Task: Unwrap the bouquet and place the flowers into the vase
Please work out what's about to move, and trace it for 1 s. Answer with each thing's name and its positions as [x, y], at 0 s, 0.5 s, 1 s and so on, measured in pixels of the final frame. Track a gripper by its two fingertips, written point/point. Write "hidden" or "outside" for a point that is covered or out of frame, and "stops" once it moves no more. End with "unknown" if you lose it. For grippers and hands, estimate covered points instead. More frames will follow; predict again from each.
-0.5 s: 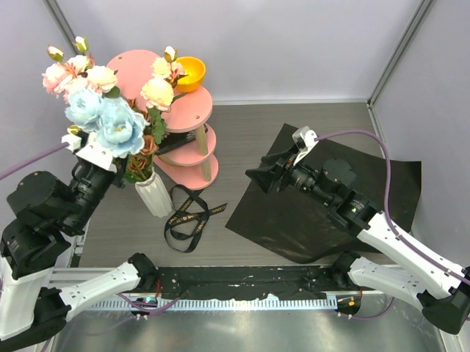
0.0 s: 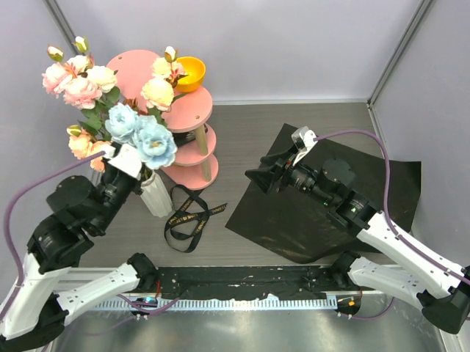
blue flower stem: [142, 136] [141, 156] [152, 159]
robot's left gripper: [147, 150]/[149, 151] [137, 165]/[148, 168] [118, 176]/[150, 180]
robot's right gripper: [247, 171]/[261, 159] [247, 172]/[260, 159] [259, 173]/[277, 169]

